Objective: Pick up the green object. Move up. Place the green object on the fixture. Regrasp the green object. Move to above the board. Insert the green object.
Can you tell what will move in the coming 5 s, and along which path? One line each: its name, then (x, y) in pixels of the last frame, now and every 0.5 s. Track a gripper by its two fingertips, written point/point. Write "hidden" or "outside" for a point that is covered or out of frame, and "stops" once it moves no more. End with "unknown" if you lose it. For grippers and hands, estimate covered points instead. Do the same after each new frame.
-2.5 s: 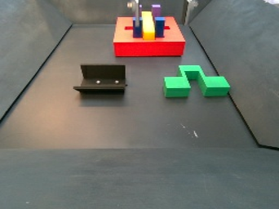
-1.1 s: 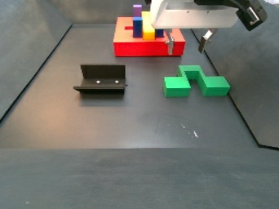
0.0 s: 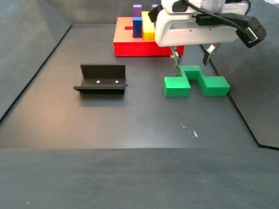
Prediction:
green arch-shaped block: (196, 82) (196, 82) (196, 82) (196, 82) (195, 81) (192, 79) (191, 77) (194, 70) (190, 64) (172, 61) (149, 62)
gripper: (174, 65)/(202, 64) (175, 71)/(203, 69) (173, 74)/(201, 71) (173, 74)/(200, 71) (180, 71)/(192, 70) (179, 70)/(191, 69) (176, 71)/(189, 70) (180, 58)/(193, 57) (173, 54)/(187, 54) (158, 51)/(173, 51) (140, 49)/(155, 50)

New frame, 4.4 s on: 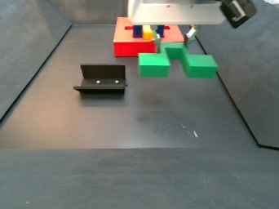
green arch-shaped block: (177, 61) (153, 62) (133, 59) (119, 55) (106, 51) (100, 52) (95, 55) (92, 61) (92, 65) (94, 69) (96, 71)
gripper: (161, 51)/(176, 51) (144, 50)/(159, 51) (127, 43)/(143, 45) (115, 38)/(131, 39) (103, 34)/(118, 36) (94, 33)/(110, 35) (90, 39)/(105, 39) (85, 43)/(100, 44) (87, 46)/(101, 47) (88, 51)/(102, 52) (79, 51)/(111, 52)

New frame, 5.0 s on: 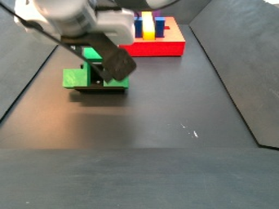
gripper: (79, 51)/(111, 52) (76, 48)/(107, 49) (70, 35)/(105, 41) (69, 31)/(104, 35) (71, 30)/(106, 33) (72, 30)/(107, 30) (74, 35)/(108, 34) (76, 42)/(109, 40) (76, 48)/(108, 46) (79, 54)/(110, 51) (80, 59)/(111, 56)

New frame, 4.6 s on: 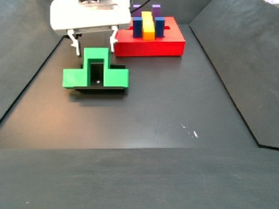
gripper: (79, 55)/(111, 52) (80, 59)/(111, 56) (88, 60)/(107, 58) (90, 57)/(104, 56) (90, 56)/(104, 55) (92, 58)/(106, 56) (81, 13)/(98, 11) outside outside outside outside

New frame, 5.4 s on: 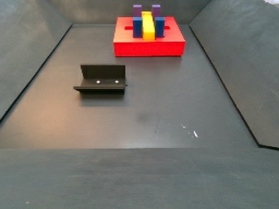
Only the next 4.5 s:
green arch-shaped block: hidden (146, 0) (146, 3) (147, 6) (147, 10) (148, 13) (148, 16) (148, 19) (148, 22) (148, 25)
gripper: outside outside outside outside outside (142, 2)/(152, 2) (142, 5)/(152, 5) (140, 7)/(151, 7) (141, 9)/(152, 9) (141, 18)/(151, 18)

